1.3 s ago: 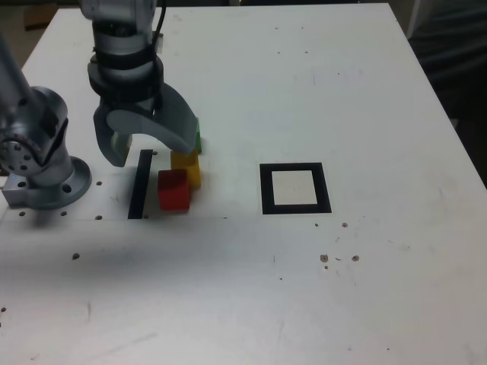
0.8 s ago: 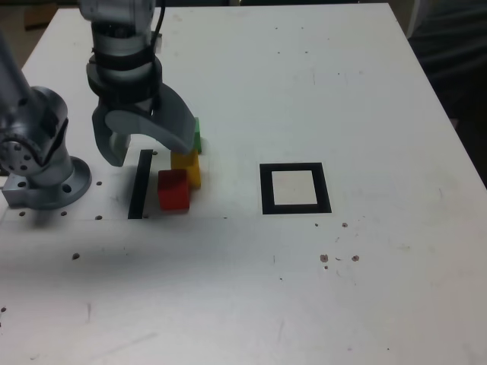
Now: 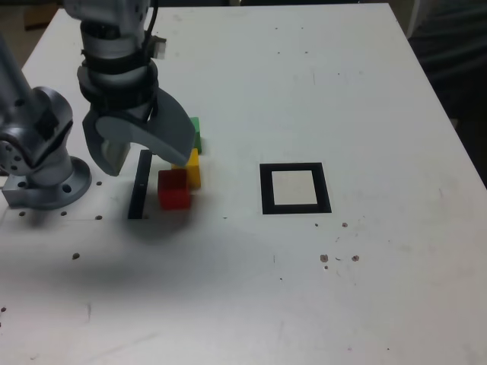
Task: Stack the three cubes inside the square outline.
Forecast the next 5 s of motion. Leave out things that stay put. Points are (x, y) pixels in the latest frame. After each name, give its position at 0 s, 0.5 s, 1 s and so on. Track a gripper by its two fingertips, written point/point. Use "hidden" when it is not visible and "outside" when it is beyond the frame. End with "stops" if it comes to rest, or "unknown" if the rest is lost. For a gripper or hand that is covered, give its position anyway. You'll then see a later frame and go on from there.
red cube: (174, 190) (174, 190) (174, 190) (174, 190) (173, 188) (172, 180) (177, 167) (216, 159) (259, 163) (277, 170) (288, 177)
gripper: (189, 177)/(121, 166) (197, 197)/(128, 186) (207, 224)/(142, 212) (195, 227)/(146, 219) (177, 223)/(155, 220) (180, 219)/(158, 216) (182, 202)/(159, 199) (227, 191)/(202, 189) (271, 199)/(247, 196) (287, 203)/(264, 200) (296, 208)/(272, 204)

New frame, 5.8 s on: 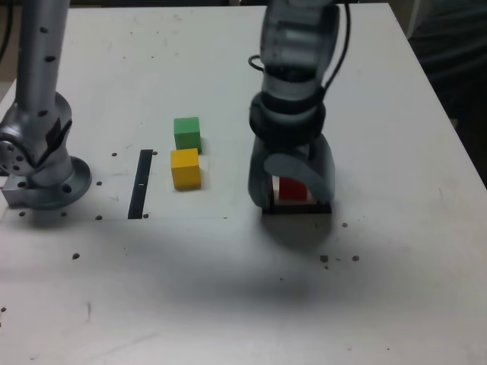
yellow cube: (186, 169) (186, 169) (186, 169) (186, 169) (186, 169) (186, 167) (193, 154) (220, 136) (252, 138) (270, 146) (288, 154)
gripper: (334, 204)/(267, 195) (285, 161)/(216, 159) (222, 169)/(156, 165) (218, 180)/(156, 175) (203, 190)/(167, 186) (192, 189)/(173, 187) (196, 173)/(176, 170) (226, 157)/(205, 153) (267, 164)/(245, 159) (287, 177)/(265, 171) (293, 178)/(272, 171)

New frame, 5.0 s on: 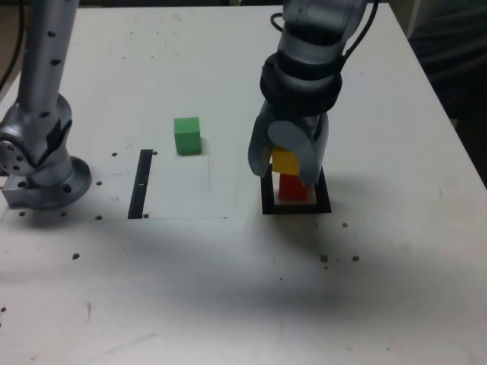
yellow cube: (288, 154) (294, 157) (298, 160) stops
green cube: (187, 136) (187, 136) (187, 136) (187, 136) (187, 136) (187, 136) (187, 136) (185, 134) (186, 125) (223, 121) (260, 118)
gripper: (293, 178)/(272, 171) (339, 188)/(273, 167) (333, 175)/(266, 156) (275, 129)/(207, 118) (213, 133)/(149, 127) (214, 150)/(158, 143) (189, 155)/(167, 151) (185, 152)/(170, 149) (190, 143)/(174, 140) (216, 114)/(199, 110) (265, 123)/(246, 117)

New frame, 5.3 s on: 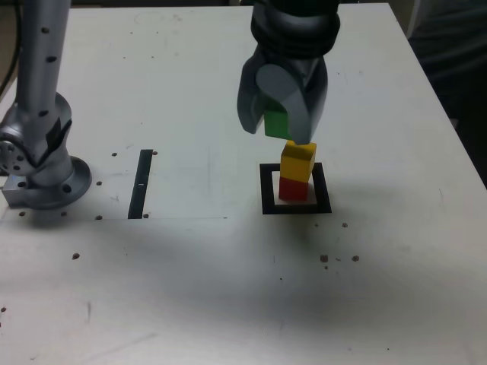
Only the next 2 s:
green cube: (282, 116) (288, 124) (295, 132) (298, 135) (298, 135)
gripper: (283, 137)/(264, 130) (296, 150)/(277, 142) (335, 166)/(278, 141) (337, 163)/(270, 135) (267, 115)/(195, 96)

